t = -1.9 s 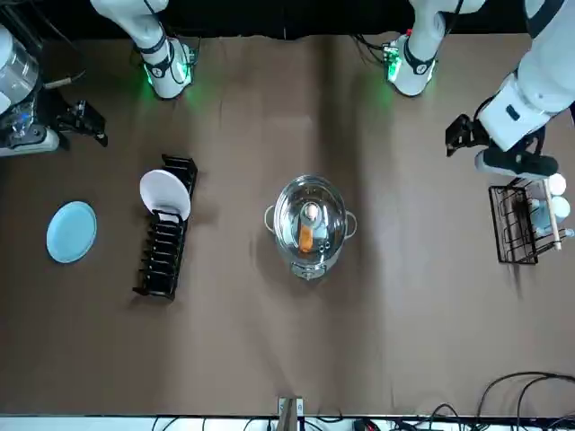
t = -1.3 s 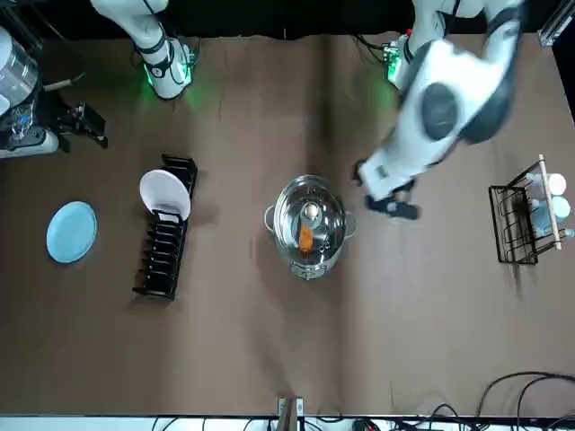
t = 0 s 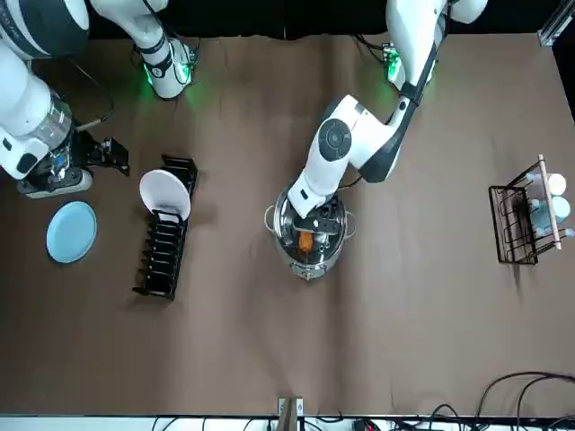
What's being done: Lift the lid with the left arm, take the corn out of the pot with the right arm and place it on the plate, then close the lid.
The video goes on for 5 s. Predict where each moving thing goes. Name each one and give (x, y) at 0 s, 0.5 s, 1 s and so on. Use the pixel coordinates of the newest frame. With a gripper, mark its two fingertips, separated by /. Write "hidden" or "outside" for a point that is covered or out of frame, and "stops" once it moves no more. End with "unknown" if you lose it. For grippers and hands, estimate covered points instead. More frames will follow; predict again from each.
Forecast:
glass pot lid: (310, 218) (310, 218) (320, 218) (360, 218) (403, 224) (418, 227) (416, 225) (416, 225) (416, 225) (407, 226) (382, 228)
orange corn cob: (306, 228) (306, 228) (306, 228) (306, 228) (306, 228) (306, 228) (306, 228) (306, 228) (307, 227) (303, 226) (286, 224)
left gripper: (128, 176)/(126, 163) (106, 180)/(105, 167) (134, 177)/(132, 164) (192, 175)/(189, 161) (279, 180)/(275, 168) (315, 210)/(308, 200) (317, 223)/(300, 222) (316, 226)/(299, 225) (315, 226)/(300, 225) (310, 224)/(296, 223) (294, 221)/(280, 220)
right gripper: (310, 220)/(310, 204) (311, 216)/(311, 207) (320, 215)/(320, 206) (358, 213)/(358, 204) (400, 219)/(400, 210) (415, 221)/(415, 212) (414, 220)/(414, 211) (414, 220)/(414, 211) (414, 220)/(414, 211) (406, 221)/(406, 212) (380, 223)/(380, 214)

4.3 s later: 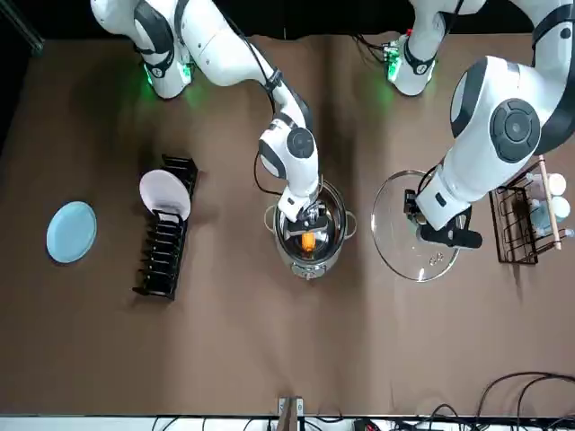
glass pot lid: (416, 225) (390, 227) (364, 229) (329, 229) (310, 227) (310, 225) (310, 223) (310, 221) stops
orange corn cob: (308, 226) (291, 224) (274, 223) (212, 230) (147, 239) (106, 244) (66, 248) (58, 246) (62, 241) (66, 237) (68, 236)
left gripper: (315, 224)/(302, 224) (300, 222)/(285, 221) (284, 220)/(269, 218) (222, 227)/(209, 222) (157, 236)/(147, 228) (117, 240)/(108, 231) (76, 244)/(70, 234) (68, 241)/(62, 232) (72, 236)/(66, 227) (76, 232)/(71, 224) (74, 238)/(69, 228)
right gripper: (414, 220)/(414, 211) (389, 222)/(389, 213) (363, 224)/(363, 216) (329, 225)/(329, 216) (310, 224)/(310, 215) (310, 222)/(310, 213) (311, 220)/(311, 211) (311, 219)/(311, 209) (311, 218)/(311, 206) (319, 217)/(318, 202) (370, 188)/(368, 172)

